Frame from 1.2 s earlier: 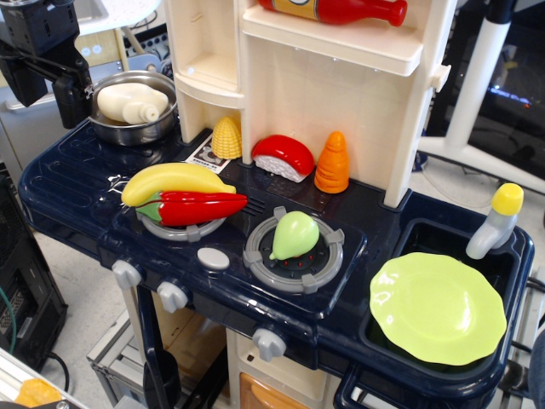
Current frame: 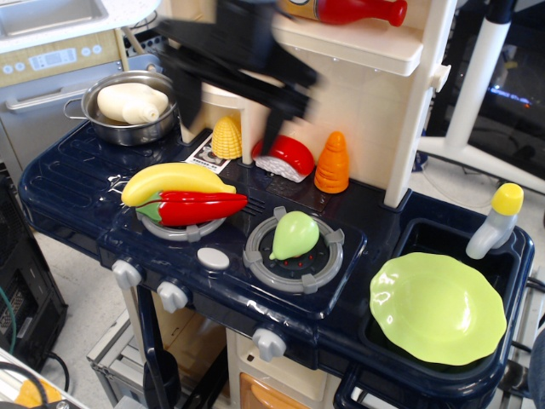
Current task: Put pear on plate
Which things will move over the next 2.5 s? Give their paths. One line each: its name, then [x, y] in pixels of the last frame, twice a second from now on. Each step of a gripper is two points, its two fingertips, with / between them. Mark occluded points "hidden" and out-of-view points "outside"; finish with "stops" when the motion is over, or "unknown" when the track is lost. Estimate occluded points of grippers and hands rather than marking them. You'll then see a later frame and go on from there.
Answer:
light green toy pear: [295, 235] [295, 235] [295, 235] [334, 244] [373, 253] [413, 262]
black robot gripper: [188, 126]/[267, 152] [265, 191]/[342, 218] [264, 211]/[332, 238] [304, 231]/[368, 251] [343, 250]/[405, 264] [383, 269]/[441, 277]

